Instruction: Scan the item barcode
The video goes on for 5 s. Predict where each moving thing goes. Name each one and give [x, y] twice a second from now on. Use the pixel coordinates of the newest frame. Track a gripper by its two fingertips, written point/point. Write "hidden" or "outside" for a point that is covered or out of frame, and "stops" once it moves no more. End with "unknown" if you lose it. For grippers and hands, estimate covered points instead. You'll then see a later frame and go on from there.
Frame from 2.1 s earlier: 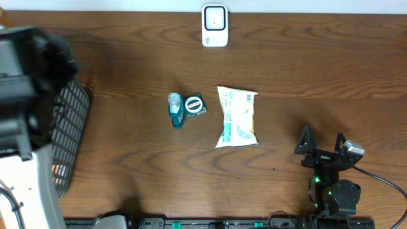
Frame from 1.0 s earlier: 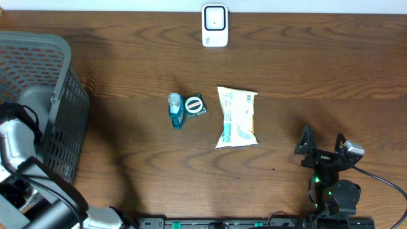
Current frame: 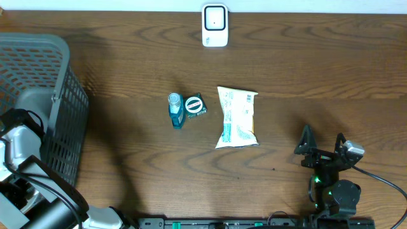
small orange tissue pack: hidden [58, 166] [58, 166] [58, 166] [67, 156] [99, 117] [135, 84] [200, 129] [209, 141] stops
left gripper: [51, 164]/[35, 160] [25, 122]/[11, 123] [35, 130]/[22, 137] [52, 150]/[42, 161] [67, 149]/[59, 163] [98, 108]/[92, 125] [133, 73]/[128, 94] [207, 123]/[198, 132] [218, 128]/[203, 129] [189, 109]/[165, 107] [53, 116]/[25, 110]

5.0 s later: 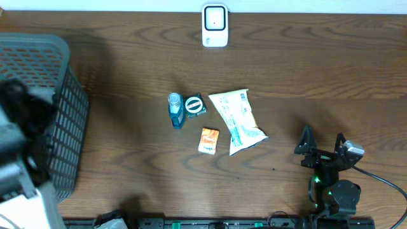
teal wipes packet: hidden [18, 182] hidden hidden hidden hidden [64, 30] [232, 49] [265, 85] [291, 112] [291, 112]
left gripper: [54, 114]/[25, 108] [33, 130]/[16, 140] [30, 147]/[16, 158] [26, 163]/[15, 175] [23, 165]/[15, 176] [24, 128]/[17, 133] [75, 45]/[67, 46] [227, 63]/[222, 61] [260, 91]/[255, 89] [248, 75]/[220, 70] [158, 1]/[89, 2]

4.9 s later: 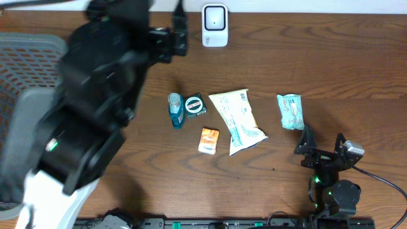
left gripper: [181, 0]/[111, 0] [69, 6]/[0, 10] [47, 23]/[0, 29] [33, 74]/[0, 82] outside outside [94, 184]/[26, 193] [101, 161]/[48, 169] [113, 136]/[71, 141] [125, 136]/[91, 139] [134, 149]/[110, 153]
right gripper: [307, 125]/[340, 133] [307, 125]/[340, 133] [307, 125]/[340, 133] [307, 125]/[340, 133] [307, 125]/[340, 133] [307, 125]/[340, 133] [307, 125]/[340, 133] [307, 125]/[340, 133] [307, 125]/[340, 133] [299, 128]/[329, 133] [285, 134]/[310, 134]

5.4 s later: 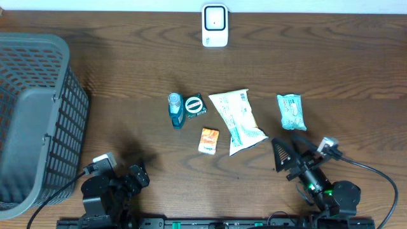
teal wipes packet: [291, 112] [291, 112] [291, 112] [291, 112] hidden [291, 112] [291, 112] [265, 111] [249, 117] [237, 124] [234, 117]
right gripper: [273, 139]/[294, 134] [280, 134]/[297, 132] [283, 125]/[295, 120] [280, 113]/[287, 99] [284, 122]/[285, 101] [284, 122]/[285, 103] [283, 117]/[283, 108] [260, 114]/[261, 107] [245, 118]/[247, 113] [234, 123]/[235, 121] [233, 120]/[235, 118]

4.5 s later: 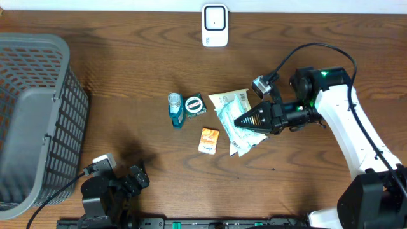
teal wipes packet: [237, 124] [234, 117] [222, 81] [214, 47] [210, 16] [244, 19] [312, 37] [390, 68] hidden [403, 96] [403, 96]
right gripper: [234, 123]/[235, 121] [233, 120]/[235, 118] [218, 87]/[220, 84] [212, 60]/[216, 57] [207, 25]/[211, 23] [239, 25]/[243, 22] [304, 36]/[308, 33] [384, 66]/[388, 63] [366, 55]/[378, 45] [307, 61]/[322, 52] [247, 97]/[251, 84]

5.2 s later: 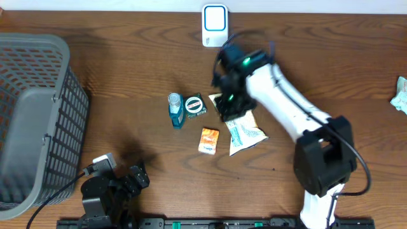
white snack bag: [238, 121] [246, 116] [262, 105] [262, 105] [270, 109] stops
right gripper: [225, 118]/[220, 102] [243, 128]/[238, 111] [262, 101]/[259, 93] [236, 85]/[241, 71] [241, 122]/[245, 105] [245, 109]/[251, 94] [261, 121]/[266, 104] [257, 109]/[265, 94] [257, 106]/[266, 92] [260, 116]/[271, 103] [268, 113]/[280, 102]

